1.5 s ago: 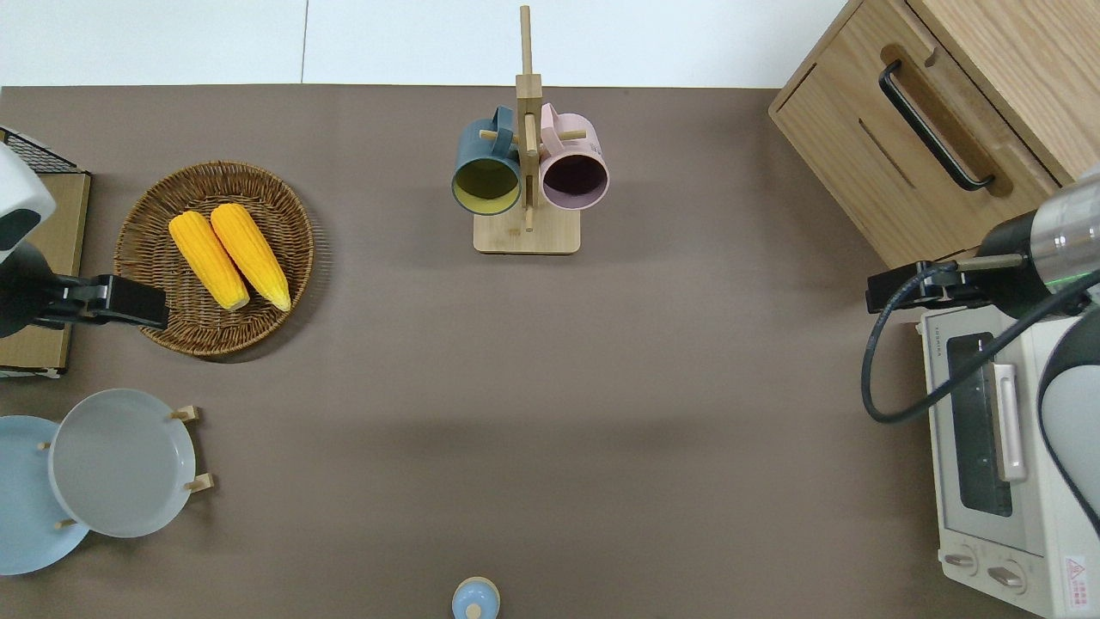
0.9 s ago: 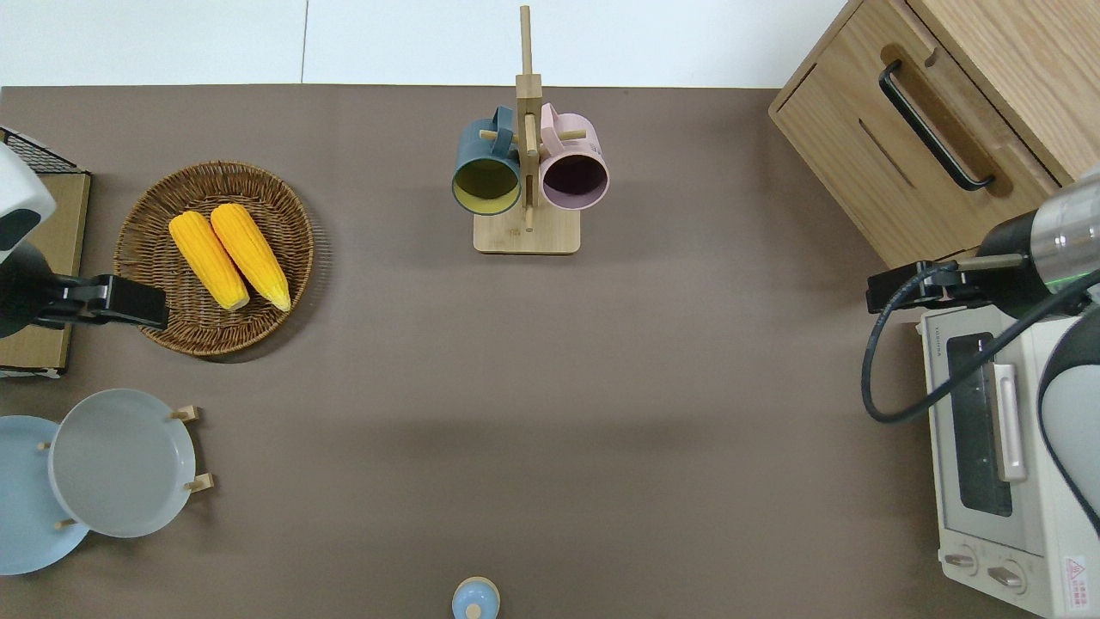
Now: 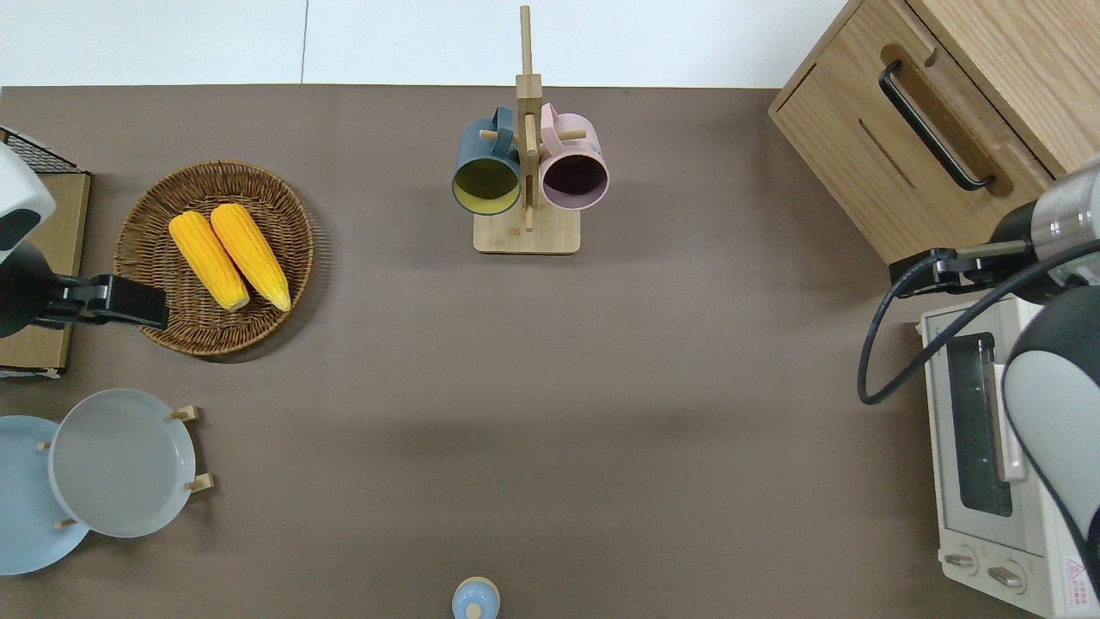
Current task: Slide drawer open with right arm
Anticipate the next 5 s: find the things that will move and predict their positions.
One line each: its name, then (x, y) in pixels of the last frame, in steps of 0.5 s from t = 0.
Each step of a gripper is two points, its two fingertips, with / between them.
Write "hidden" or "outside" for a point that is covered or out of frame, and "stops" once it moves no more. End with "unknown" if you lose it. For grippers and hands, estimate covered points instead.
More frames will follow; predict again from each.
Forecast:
right gripper: (890, 268)/(894, 289) (964, 222)/(970, 243) (1037, 176)/(1045, 198) (1009, 141)/(1017, 161) (972, 116)/(979, 136) (964, 112)/(964, 130) (955, 109)/(948, 124) (948, 107)/(938, 121) (950, 103)/(937, 120) (957, 101)/(942, 119) (950, 109)/(941, 121)

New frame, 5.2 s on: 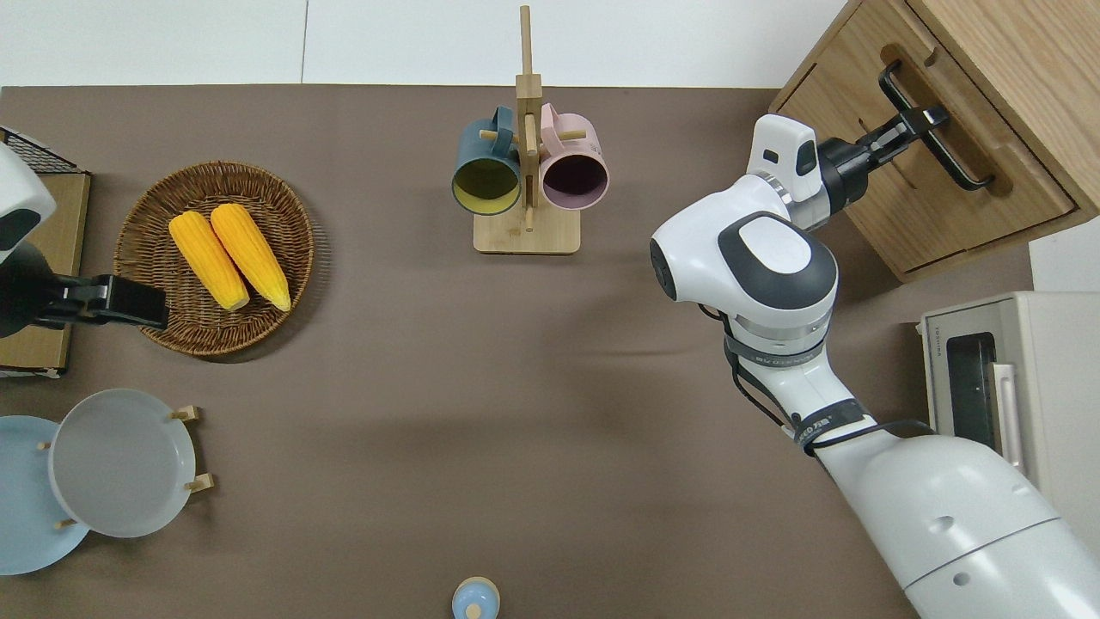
wooden drawer with black handle: (1045, 58) (1039, 63) (990, 96) (939, 130) (910, 148) (883, 166) (859, 181) stops
right gripper: (945, 113)/(940, 122) (939, 117)/(934, 125) (887, 151)/(882, 159) (832, 187)/(827, 195) (802, 205)/(797, 214) (774, 221)/(770, 231) (749, 236)/(746, 246) (745, 235)/(742, 246) (729, 230)/(724, 243) (719, 240)/(714, 250) (701, 259)/(704, 269)

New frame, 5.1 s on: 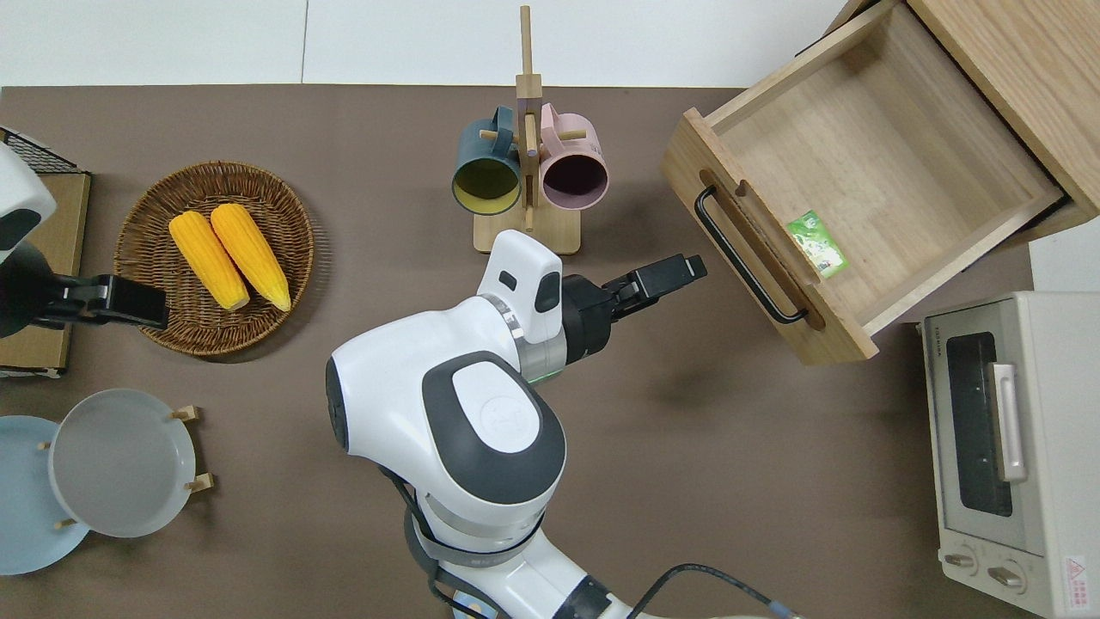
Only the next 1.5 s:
right gripper: (699, 261)/(703, 272) (762, 257)/(766, 275) (801, 258)/(805, 278) (839, 259)/(842, 281)

